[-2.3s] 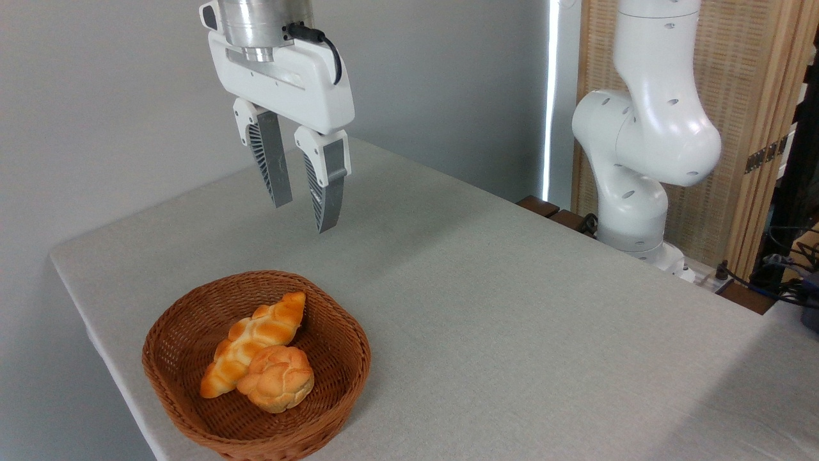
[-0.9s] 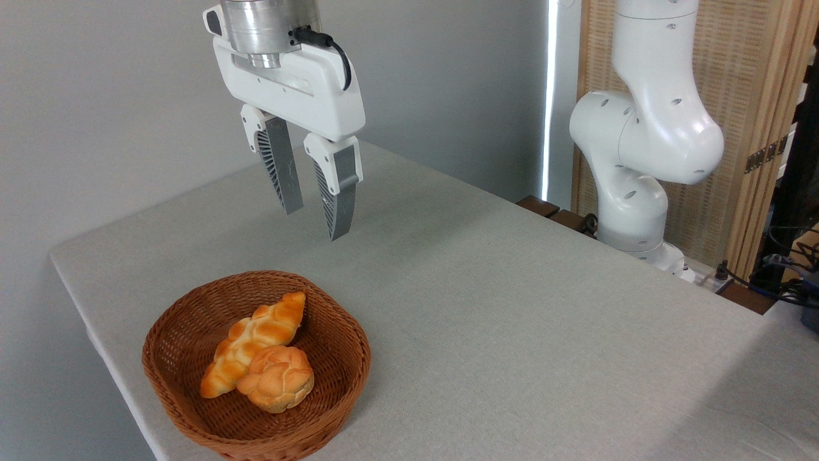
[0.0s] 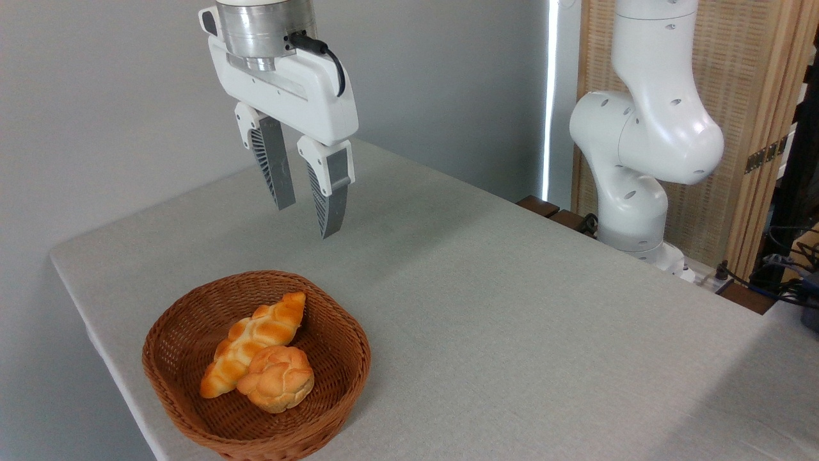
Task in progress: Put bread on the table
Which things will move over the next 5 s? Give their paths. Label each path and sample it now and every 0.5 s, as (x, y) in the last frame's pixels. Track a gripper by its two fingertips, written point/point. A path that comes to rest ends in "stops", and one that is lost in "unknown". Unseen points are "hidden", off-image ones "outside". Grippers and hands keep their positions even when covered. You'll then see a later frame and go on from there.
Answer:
long braided bread loaf: (253, 342) (253, 342) (253, 342) (253, 342) (251, 344) (251, 344) (251, 343) (247, 340) (243, 338) (257, 314) (318, 270)
white gripper with gray fingers: (287, 206)/(330, 236) (272, 214)/(313, 246) (276, 253)/(312, 289) (264, 288)/(303, 326) (249, 304)/(291, 341) (250, 312)/(292, 344) (252, 316)/(294, 343) (251, 312)/(287, 335) (250, 309)/(281, 327) (266, 282)/(292, 298) (325, 240)/(349, 257)

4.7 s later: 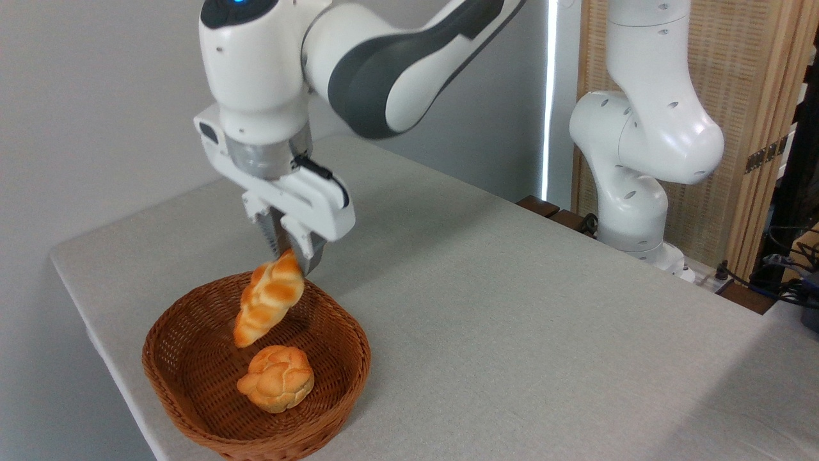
long braided bread loaf: (274, 292) (347, 255) (372, 255) (383, 261) (403, 282) stops
white gripper with gray fingers: (282, 257)/(307, 273) (353, 228)/(377, 246) (384, 234)/(407, 251) (386, 237)/(409, 254) (377, 229)/(409, 256) (306, 203)/(343, 235) (265, 214)/(303, 247) (261, 207)/(297, 241) (264, 209)/(301, 242) (277, 214)/(315, 245) (290, 219)/(329, 248)

